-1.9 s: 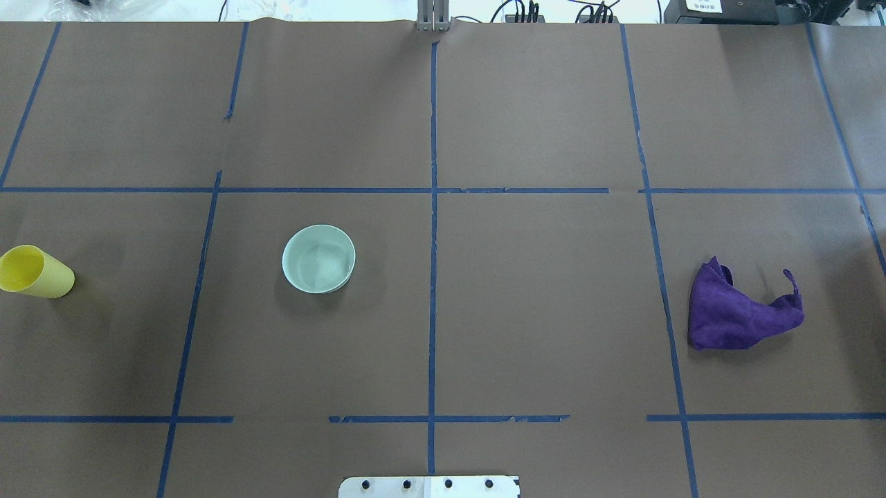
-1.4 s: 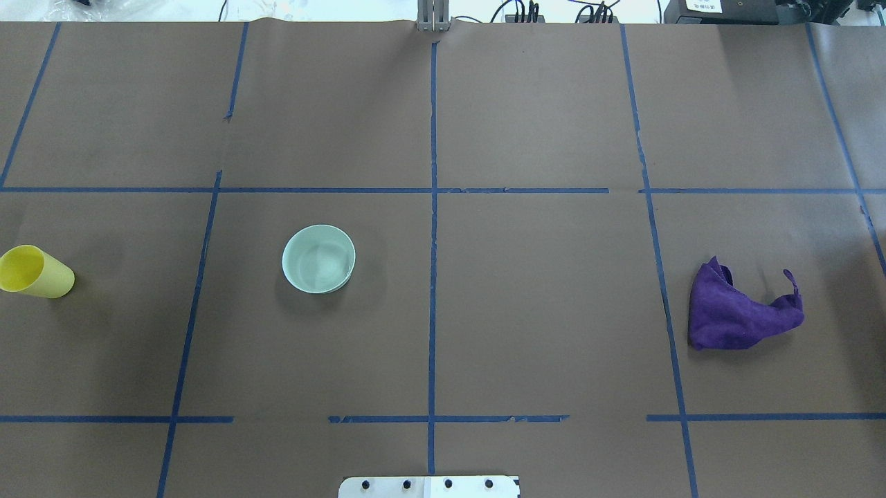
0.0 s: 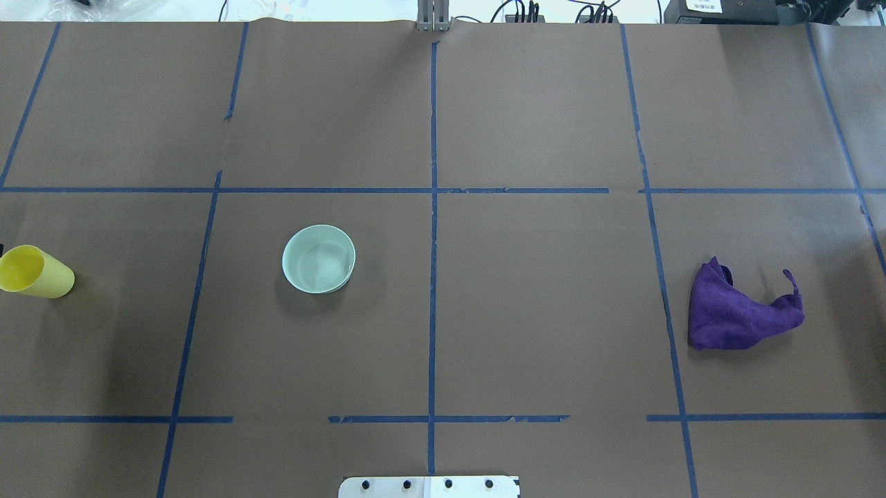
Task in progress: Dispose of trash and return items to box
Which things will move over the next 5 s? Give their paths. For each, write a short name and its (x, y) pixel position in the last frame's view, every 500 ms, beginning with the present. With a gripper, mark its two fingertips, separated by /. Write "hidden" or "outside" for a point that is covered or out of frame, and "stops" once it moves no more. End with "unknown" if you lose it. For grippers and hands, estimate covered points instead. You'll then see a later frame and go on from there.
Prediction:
yellow cup: (36, 273) (36, 273) (37, 273) (43, 270) (52, 261) (45, 232) (28, 192) (11, 152) hidden hidden hidden
left gripper: outside (21, 264)/(0, 273) (30, 273)/(2, 280) (27, 271)/(9, 276) (36, 262)/(21, 266) outside outside outside outside outside outside
right gripper: outside outside outside outside outside outside outside (759, 288)/(813, 297) (756, 296)/(799, 305) (751, 309)/(778, 317) (749, 319)/(761, 326)

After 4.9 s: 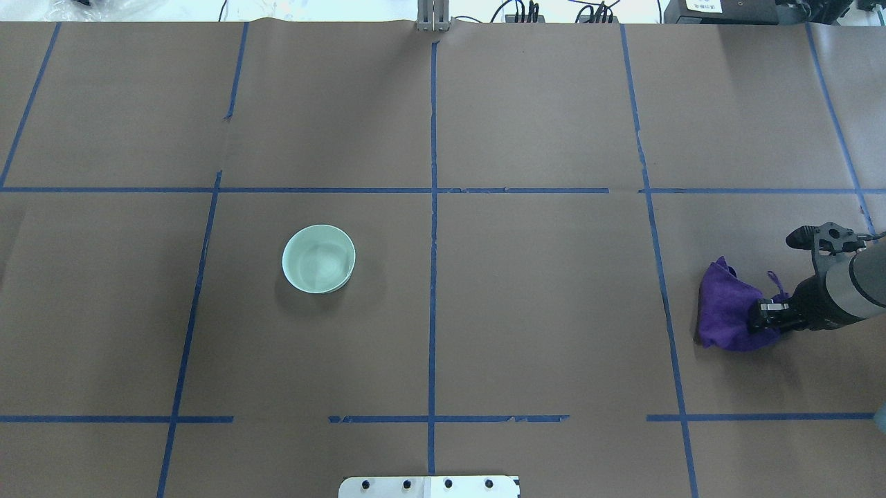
purple cloth: (735, 310) (735, 307) (756, 293) (790, 263) (843, 236) (871, 234) hidden hidden hidden hidden hidden
right gripper: (748, 320)/(760, 326) (755, 315)/(764, 323) (780, 283)/(788, 291) (814, 259)/(822, 266) outside outside outside outside outside outside outside

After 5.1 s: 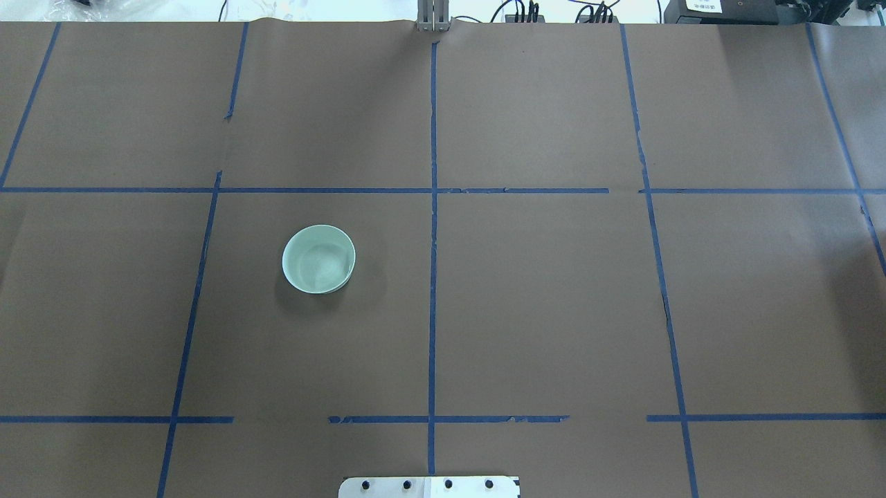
pale green bowl: (318, 259) (318, 259) (318, 259) (318, 259) (318, 259) (318, 259) (318, 259) (324, 266) (300, 232) (236, 177) (120, 139)
left gripper: outside (66, 163)/(19, 177) (180, 193)/(123, 209) (230, 217)/(181, 232) (279, 241)/(239, 254) (311, 258)/(281, 270) (310, 263)/(292, 274) (314, 263)/(300, 273) (284, 228)/(272, 241) (213, 168)/(206, 184) (111, 133)/(108, 148)

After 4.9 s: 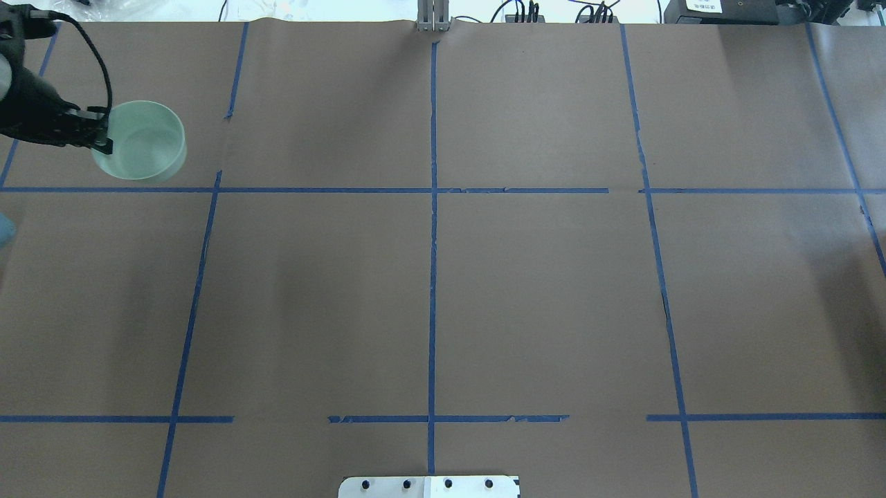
pale green bowl: (140, 141) (17, 126) hidden hidden hidden hidden hidden hidden hidden hidden hidden

